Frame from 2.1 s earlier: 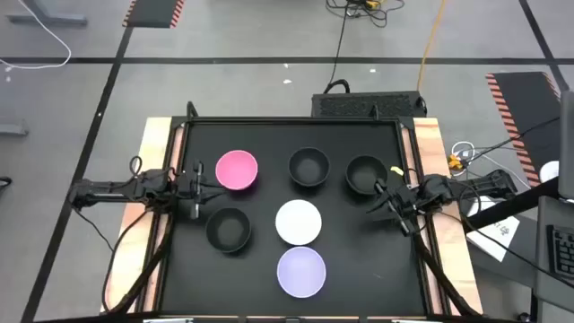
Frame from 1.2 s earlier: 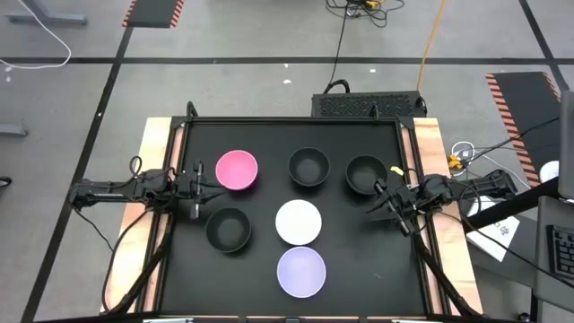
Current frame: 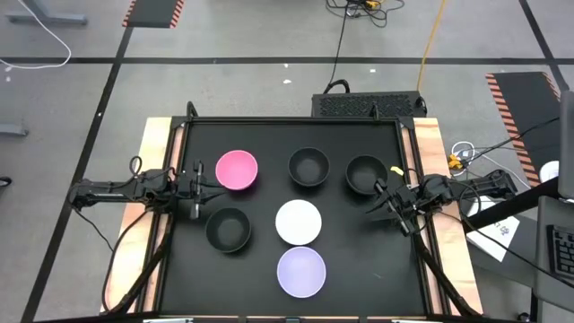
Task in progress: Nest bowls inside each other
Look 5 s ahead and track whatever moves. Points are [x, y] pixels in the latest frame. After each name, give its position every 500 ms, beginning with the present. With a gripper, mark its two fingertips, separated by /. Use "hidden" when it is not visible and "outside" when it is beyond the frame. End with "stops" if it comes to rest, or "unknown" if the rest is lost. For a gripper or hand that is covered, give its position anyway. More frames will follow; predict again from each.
left gripper: [225, 188]/[225, 192] [225, 188]/[225, 192] [225, 188]/[225, 192] [225, 188]/[225, 192] [225, 188]/[225, 192] [223, 185]/[223, 189] [220, 181]/[220, 186] [213, 174]/[213, 180] [206, 157]/[208, 163] [206, 143]/[209, 150] [208, 144]/[210, 154]
right gripper: [366, 213]/[372, 221] [366, 213]/[372, 221] [366, 213]/[372, 221] [366, 213]/[372, 221] [366, 213]/[372, 221] [368, 211]/[374, 219] [370, 209]/[375, 217] [374, 202]/[378, 212] [372, 179]/[373, 190] [371, 156]/[369, 165] [367, 156]/[366, 165]

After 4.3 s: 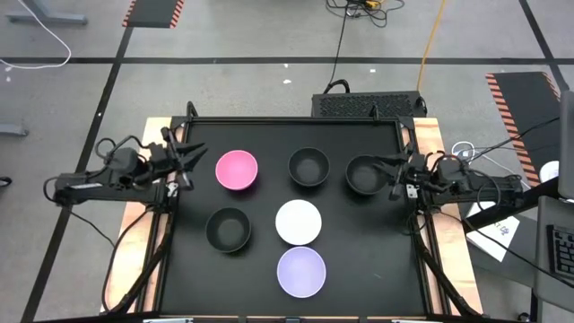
left gripper: [205, 143]/[208, 148] [207, 143]/[210, 152] [209, 144]/[212, 156] [213, 146]/[216, 160] [219, 149]/[224, 162] [221, 151]/[225, 164] [222, 153]/[225, 166] [218, 154]/[220, 167] [203, 158]/[202, 173] [209, 174]/[206, 187] [215, 180]/[213, 194]
right gripper: [372, 156]/[370, 165] [368, 156]/[367, 165] [365, 155]/[364, 165] [363, 158]/[362, 167] [365, 164]/[364, 172] [367, 170]/[364, 178] [368, 176]/[363, 184] [367, 180]/[361, 188] stops

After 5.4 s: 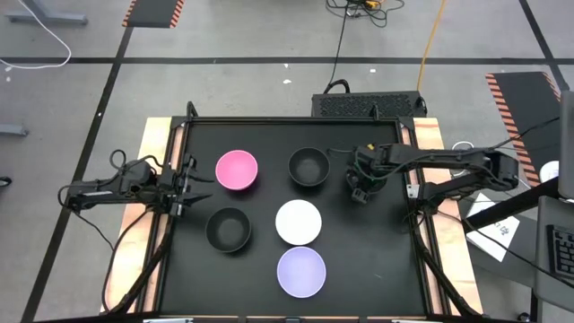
black bowl: [366, 175] [360, 170] [358, 166] [358, 165] [358, 165] [358, 164] [355, 178] [352, 192] [344, 201] [329, 203] [318, 206]
right gripper: [364, 183]/[361, 188] [361, 183]/[359, 187] [358, 180]/[356, 184] [359, 180]/[358, 183] [361, 179]/[360, 183] [362, 179]/[361, 182] [364, 192]/[364, 196] [365, 205]/[366, 209] [360, 215]/[362, 219] [342, 220]/[344, 223] [326, 223]/[328, 227]

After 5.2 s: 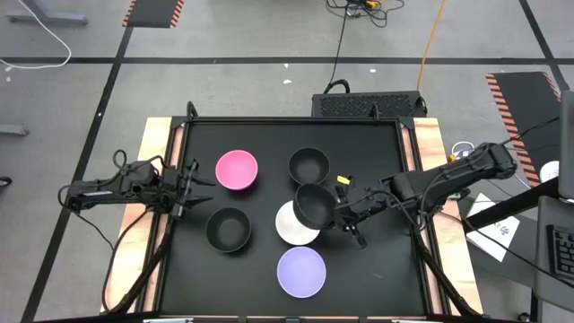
black bowl: [314, 206] [308, 206] [301, 207] [299, 212] [306, 210] [312, 208] [313, 204] stops
white bowl: [298, 222] [298, 222] [298, 222] [298, 222] [305, 217] [312, 211] [313, 205] stops
right gripper: [321, 224]/[323, 228] [313, 223]/[315, 227] [308, 225]/[309, 229] [304, 229]/[306, 232] [309, 228]/[310, 231] [312, 226]/[314, 230] [311, 222]/[312, 226] [313, 222]/[314, 226] [315, 221]/[317, 226] [315, 219]/[318, 226] [311, 218]/[315, 227]

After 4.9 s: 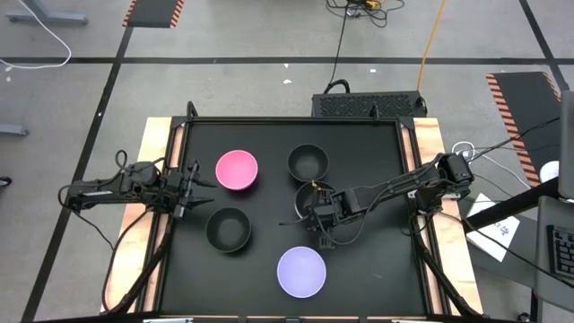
right gripper: [311, 218]/[315, 227] [310, 218]/[314, 227] [308, 217]/[312, 227] [308, 217]/[313, 226] [316, 215]/[320, 224] [324, 214]/[327, 221] [347, 211]/[350, 218] [361, 204]/[363, 211] [370, 208]/[373, 214] [371, 206]/[373, 212] [367, 202]/[369, 208]

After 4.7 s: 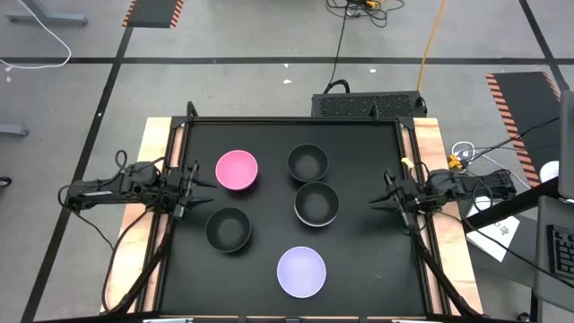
left gripper: [217, 186]/[214, 199] [219, 180]/[216, 194] [221, 175]/[218, 190] [222, 170]/[220, 185] [225, 157]/[225, 171] [228, 145]/[231, 156] [227, 141]/[233, 152] [221, 147]/[229, 157] [217, 155]/[225, 164] [215, 160]/[224, 167] [216, 162]/[223, 168]

